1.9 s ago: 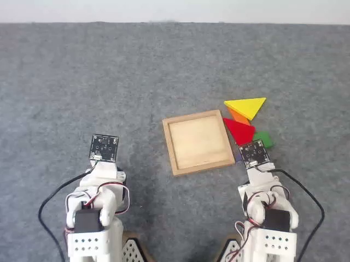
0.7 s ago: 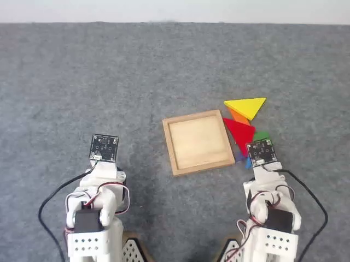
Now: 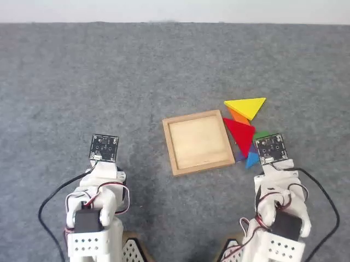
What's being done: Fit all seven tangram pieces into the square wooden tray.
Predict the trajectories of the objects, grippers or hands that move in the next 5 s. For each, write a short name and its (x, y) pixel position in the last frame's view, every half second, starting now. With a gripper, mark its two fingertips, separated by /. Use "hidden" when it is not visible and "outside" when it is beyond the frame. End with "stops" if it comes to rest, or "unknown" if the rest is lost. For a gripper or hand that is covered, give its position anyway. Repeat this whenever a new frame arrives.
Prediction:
red triangle: (241, 135) (241, 135) (241, 135) (241, 135) (241, 135) (241, 135) (238, 136) (246, 134) (242, 126) (220, 123) (192, 128)
right gripper: (269, 168)/(273, 166) (263, 141)/(272, 136) (242, 131)/(257, 120) (232, 139)/(251, 126) (231, 139)/(251, 126) (230, 139)/(251, 126) (230, 139)/(249, 127) (240, 136)/(258, 126) (237, 128)/(254, 117) (215, 125)/(233, 114) (186, 129)/(205, 121)

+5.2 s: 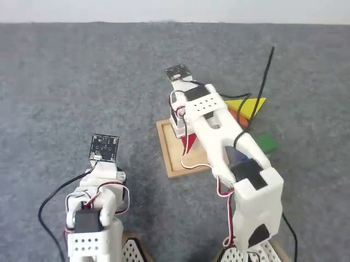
red triangle: (184, 131) (176, 136) (180, 137) (183, 139) (185, 143) (185, 144) (185, 144) (181, 145) (173, 145) stops
right gripper: (178, 131)/(197, 124) (170, 136)/(189, 129) (170, 137)/(191, 129) (177, 136)/(200, 127) (201, 131)/(219, 124) (202, 132)/(216, 126) (200, 139)/(207, 136) (193, 142)/(200, 140) (186, 145)/(192, 142) (209, 130)/(215, 127) (238, 114)/(247, 110)

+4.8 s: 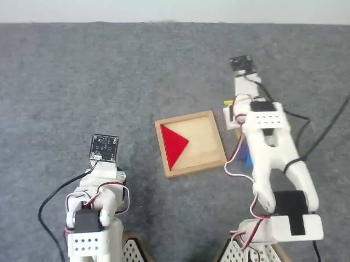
yellow triangle: (247, 107) (247, 107) (248, 107) (249, 106) (250, 110) (260, 120) (270, 123) (275, 119) (274, 118) stops
right gripper: (238, 115)/(245, 114) (239, 112)/(252, 103) (244, 114)/(252, 101) (249, 117)/(252, 99) (251, 120)/(252, 101) (253, 123)/(257, 108) (256, 118)/(263, 107) (261, 110)/(272, 104) (262, 114)/(274, 106) (265, 121)/(279, 109) (264, 123)/(281, 110)

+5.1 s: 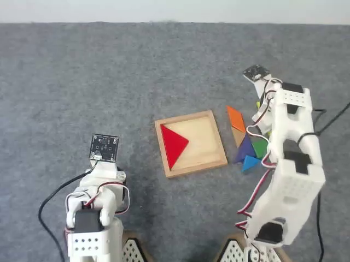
yellow triangle: (272, 116) (272, 115) (272, 114) (275, 114) hidden hidden hidden hidden (277, 105) (243, 114) (210, 122)
right gripper: (264, 123)/(281, 110) (264, 120)/(282, 109) (265, 119)/(283, 108) (264, 113)/(283, 102) (264, 115)/(284, 104) (265, 116)/(285, 106) (266, 115)/(286, 106) (267, 113)/(286, 104) (268, 111)/(287, 103) (236, 120)/(253, 110) (204, 129)/(218, 117)

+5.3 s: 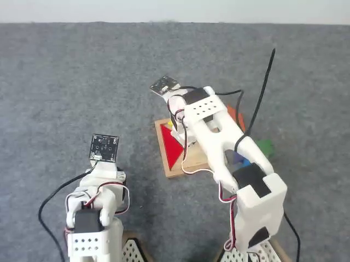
right gripper: (185, 134)/(197, 121) (185, 135)/(196, 122) (184, 136)/(195, 123) (186, 135)/(196, 121) (186, 136)/(196, 122) (188, 137)/(197, 122) (189, 139)/(199, 122) (192, 139)/(201, 121) (198, 135)/(209, 119) (205, 129)/(214, 120) (196, 137)/(201, 133)

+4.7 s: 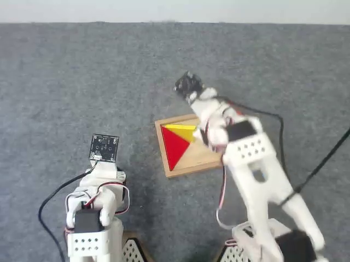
right gripper: (203, 132)/(209, 126) (191, 141)/(195, 138) (194, 138)/(199, 134) (202, 130)/(206, 126) (209, 122)/(213, 119) (204, 122)/(208, 118) (192, 129)/(196, 126) (207, 126)/(215, 121) (222, 122)/(233, 117) (230, 120)/(243, 115) (231, 120)/(243, 115)

